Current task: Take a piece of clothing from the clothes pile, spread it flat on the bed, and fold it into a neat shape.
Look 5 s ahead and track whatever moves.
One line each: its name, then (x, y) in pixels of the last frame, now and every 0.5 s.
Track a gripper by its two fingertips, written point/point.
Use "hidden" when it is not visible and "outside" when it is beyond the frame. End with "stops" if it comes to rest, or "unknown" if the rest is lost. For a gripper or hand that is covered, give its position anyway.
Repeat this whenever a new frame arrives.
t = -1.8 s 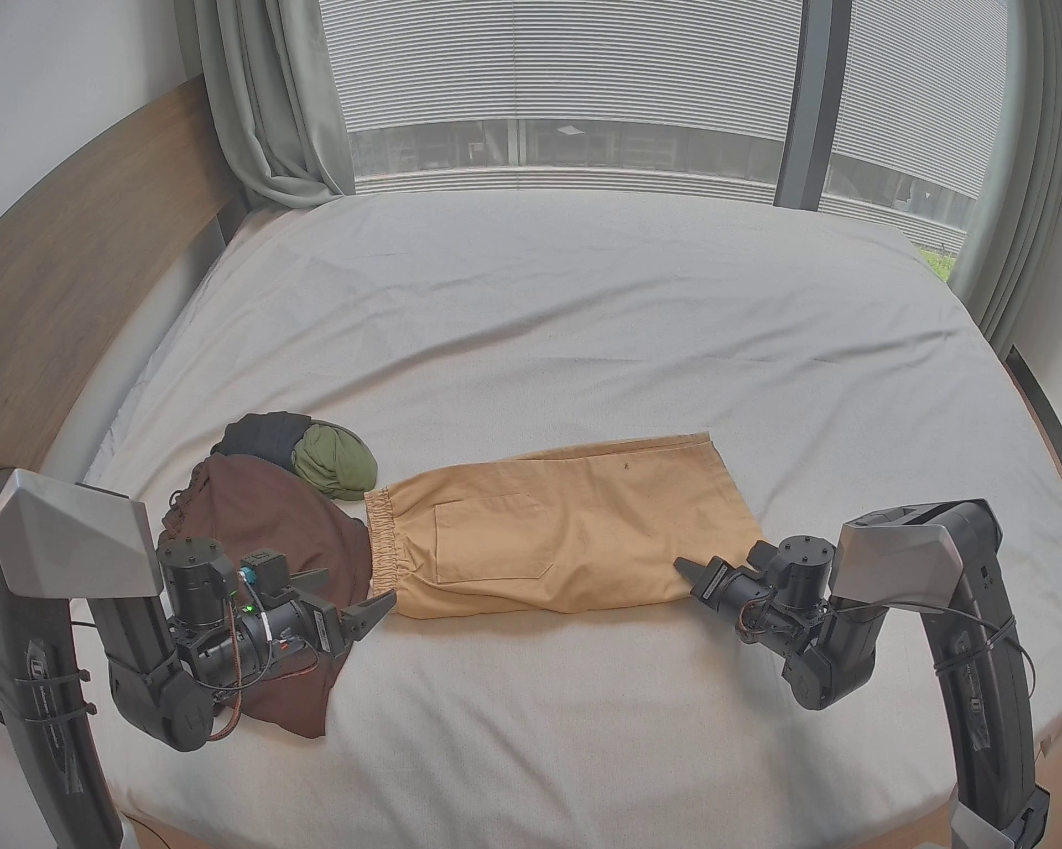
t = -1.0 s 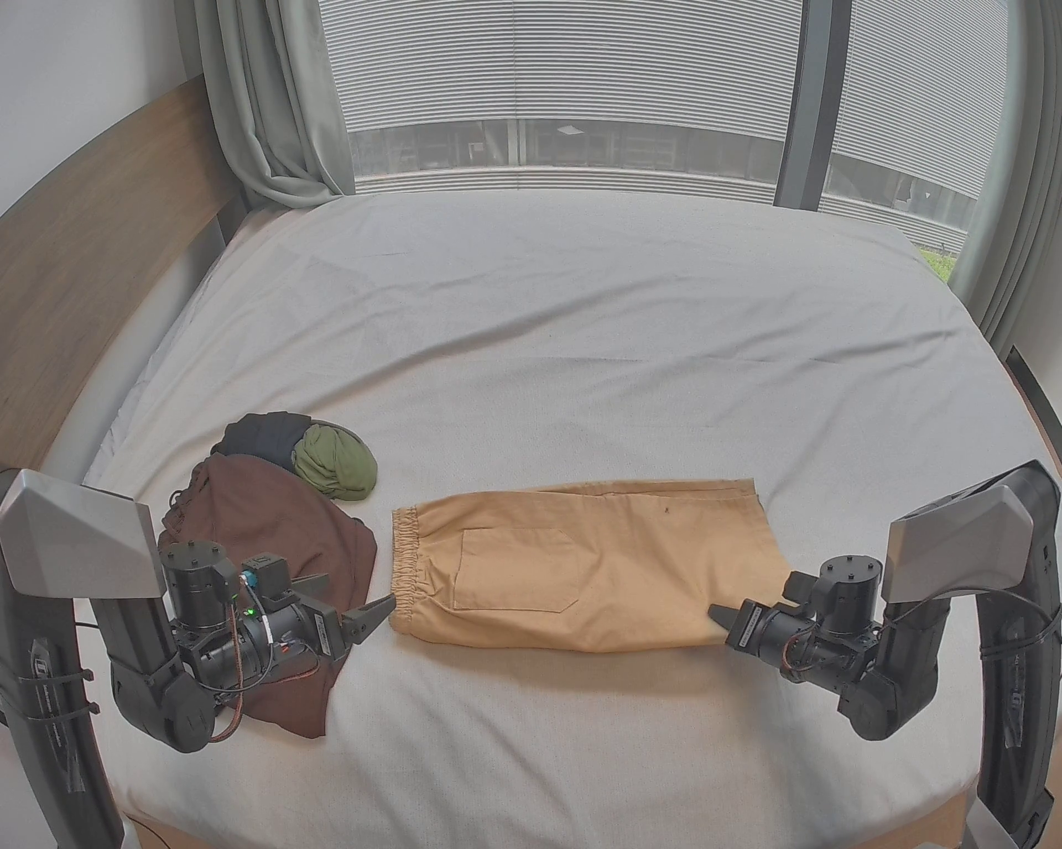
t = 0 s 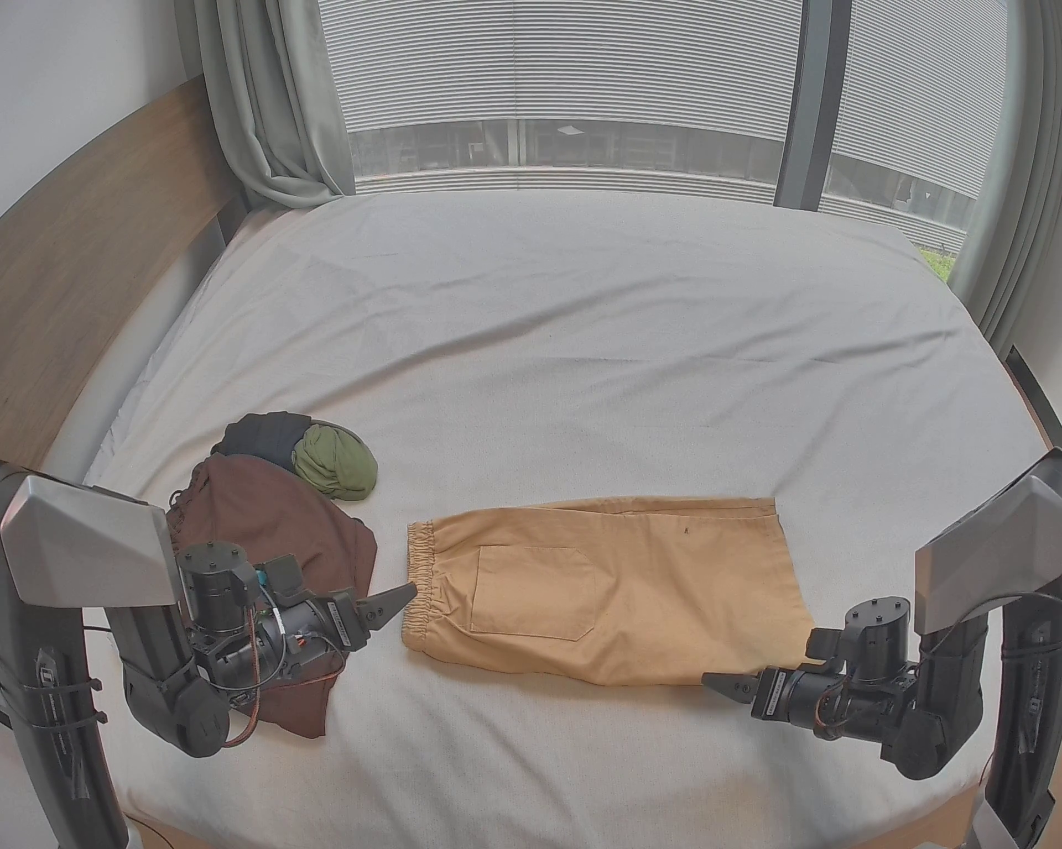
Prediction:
tan shorts: (611, 592) (611, 592) (611, 592) (611, 592) (611, 592) (611, 592) (607, 593) (584, 597) (545, 606) (541, 609) (561, 606)
robot's left gripper: (354, 589)/(412, 587) (364, 583)/(421, 568) (385, 598)/(438, 577) (398, 609)/(451, 590) (416, 612)/(468, 593) (429, 606)/(479, 584) (441, 593)/(447, 591) (407, 589)/(413, 586) (347, 590)/(353, 588) (363, 591)/(369, 589) (420, 555)/(428, 553)
robot's right gripper: (707, 673)/(760, 681) (681, 658)/(735, 659) (678, 617)/(726, 626) (679, 611)/(727, 620) (679, 607)/(727, 617) (679, 605)/(727, 615) (678, 605)/(726, 616) (678, 609)/(726, 620) (672, 618)/(721, 629) stops

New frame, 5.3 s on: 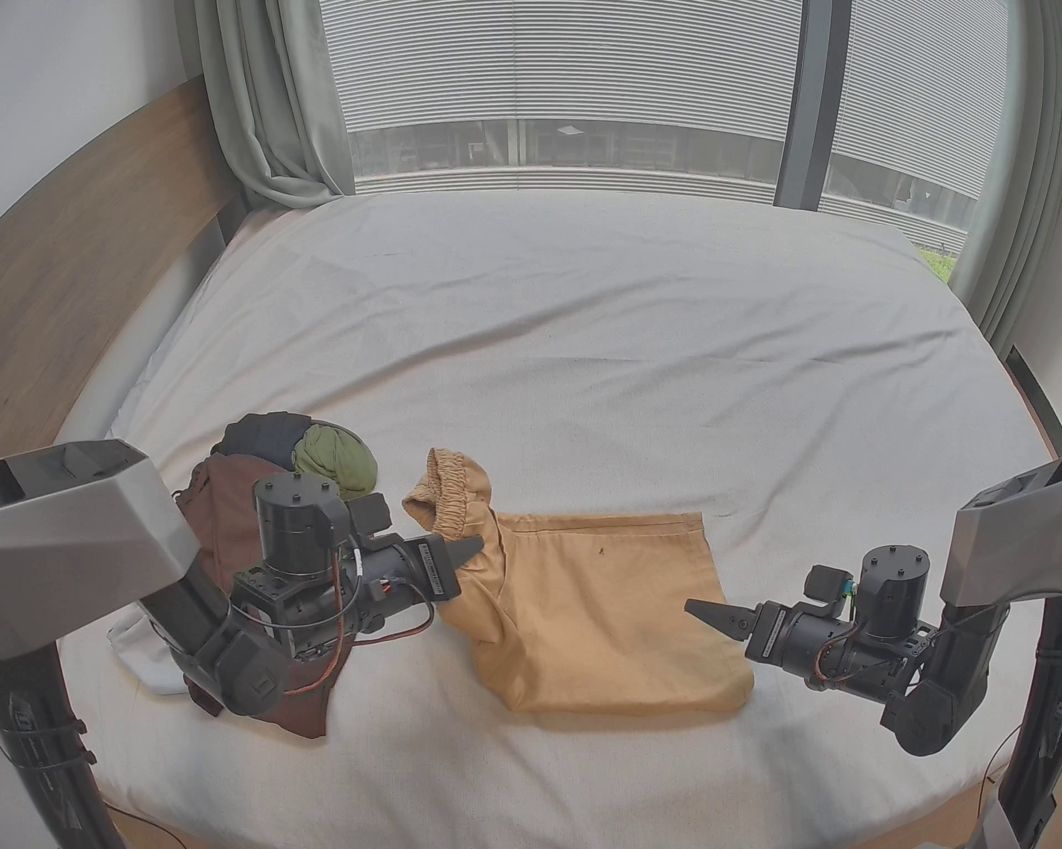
tan shorts: (577, 602) (599, 599) (614, 599) (629, 602) (634, 607) (636, 614) stops
robot's left gripper: (470, 540)/(478, 539) (524, 531)/(533, 530) (573, 535)/(582, 534) (622, 557)/(631, 557) (649, 574)/(658, 573) (642, 580)/(686, 579) (591, 582)/(665, 578) (489, 559)/(562, 550) (389, 538)/(452, 528) (284, 521)/(328, 513) (233, 532)/(287, 562)
robot's right gripper: (690, 602)/(737, 616) (717, 575)/(759, 594) (727, 562)/(768, 582) (738, 546)/(778, 568) (746, 536)/(785, 560) (747, 534)/(785, 558) (743, 541)/(782, 565) (738, 550)/(778, 572) (726, 560)/(767, 580) (723, 566)/(765, 586) (724, 571)/(767, 590)

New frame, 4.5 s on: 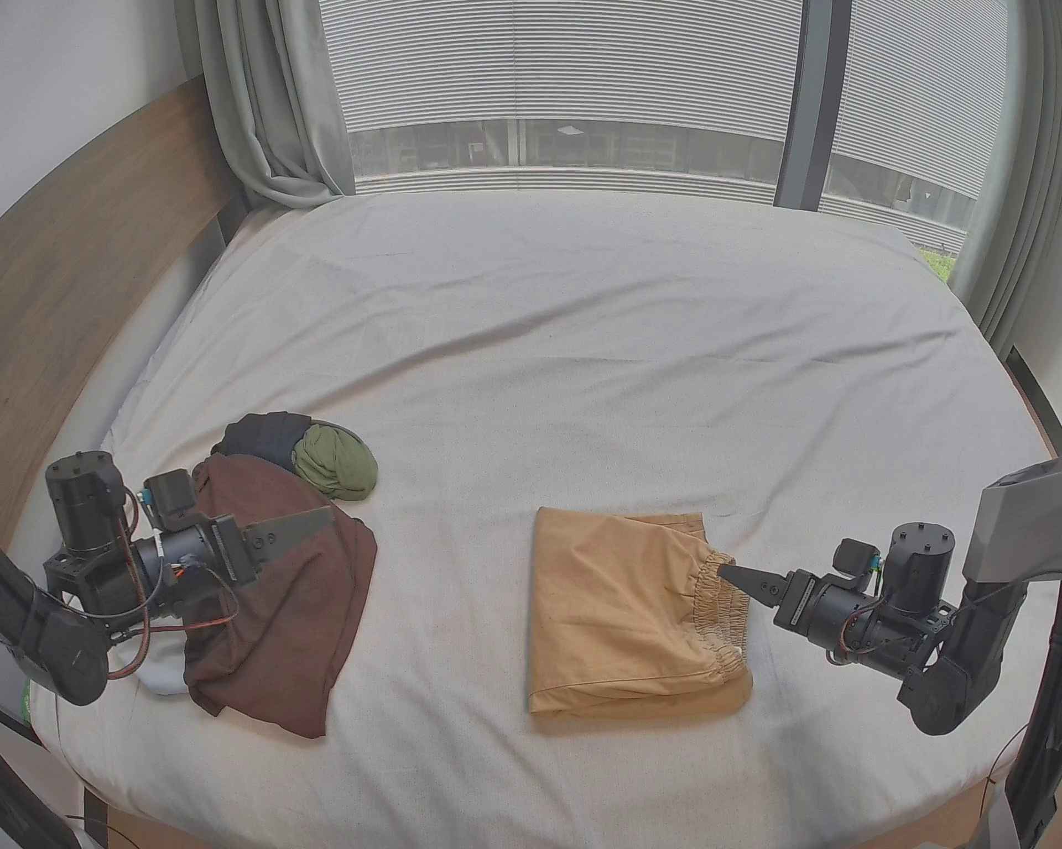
tan shorts: (637, 615) (637, 615) (637, 615) (637, 615) (637, 615) (638, 614) (637, 614) (631, 607) (627, 582) (625, 532) (611, 490)
robot's left gripper: (284, 521)/(328, 513) (233, 532)/(287, 562) (217, 552)/(275, 607) (229, 579)/(287, 633) (250, 591)/(307, 647) (251, 591)/(308, 646) (250, 590)/(307, 645) (249, 582)/(306, 637) (253, 580)/(311, 636) (256, 581)/(314, 638) (260, 586)/(317, 643)
robot's right gripper: (723, 566)/(765, 586) (724, 571)/(767, 590) (730, 601)/(779, 608) (718, 635)/(765, 648) (692, 645)/(737, 663) (679, 652)/(722, 668) (693, 661)/(704, 665) (685, 624)/(695, 628) (673, 569)/(682, 572) (663, 491)/(671, 496) (645, 441)/(654, 447)

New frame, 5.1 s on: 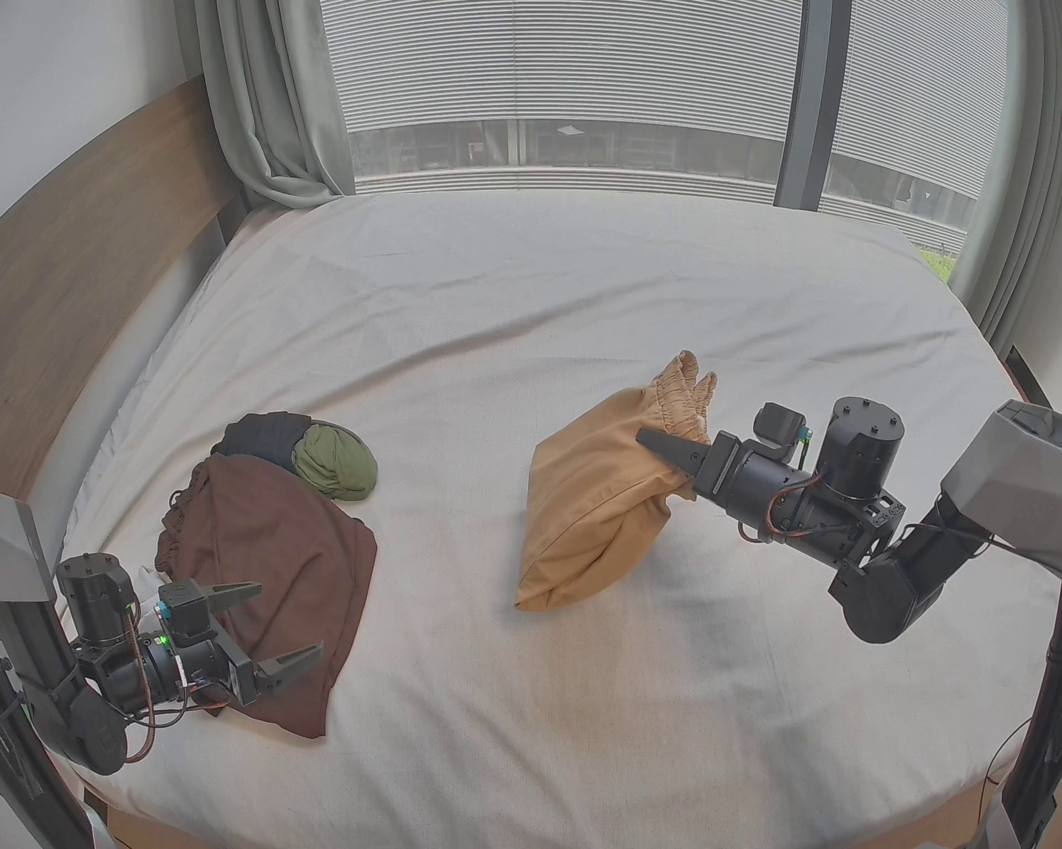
tan shorts: (607, 483) (593, 449) (579, 415) (559, 405) (531, 448) (553, 484) (567, 495) (570, 496) stops
robot's right gripper: (643, 432)/(651, 438) (626, 385)/(635, 393) (611, 353)/(620, 361) (584, 346)/(594, 354) (554, 389)/(564, 395) (605, 453)/(615, 459) (612, 489)/(636, 501) (647, 443)/(691, 470) (604, 410)/(652, 437) (590, 476)/(643, 493) (600, 463)/(652, 482)

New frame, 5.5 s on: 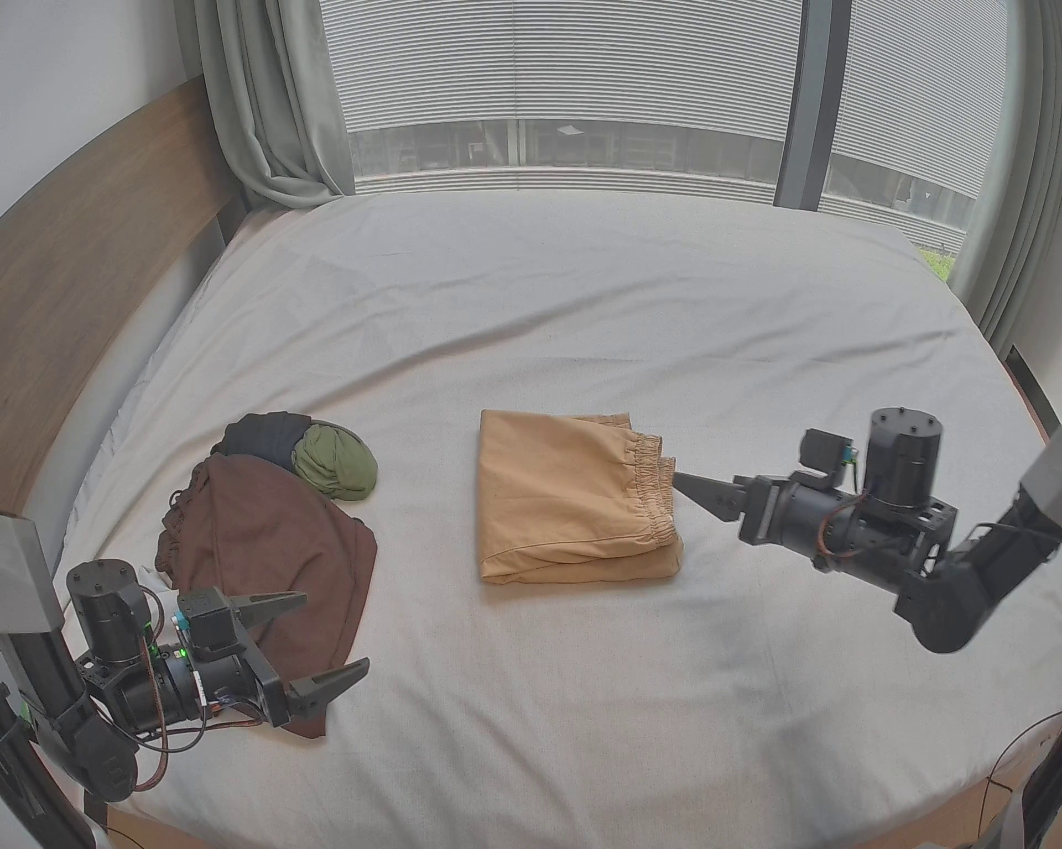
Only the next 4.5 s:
robot's left gripper: (304, 596)/(363, 660) (301, 581)/(368, 655) (267, 626)/(331, 714) (216, 716)/(282, 819) (128, 736)/(204, 824) (65, 713)/(140, 762) (46, 709)/(120, 751) stops
robot's right gripper: (676, 474)/(735, 477) (817, 516)/(867, 502) (960, 558)/(994, 535) (1013, 665)/(1043, 623) (1015, 693)/outside (1011, 701)/outside (1016, 694)/outside (1016, 694)/outside (1005, 704)/(1060, 667) (1005, 704)/(1060, 667)

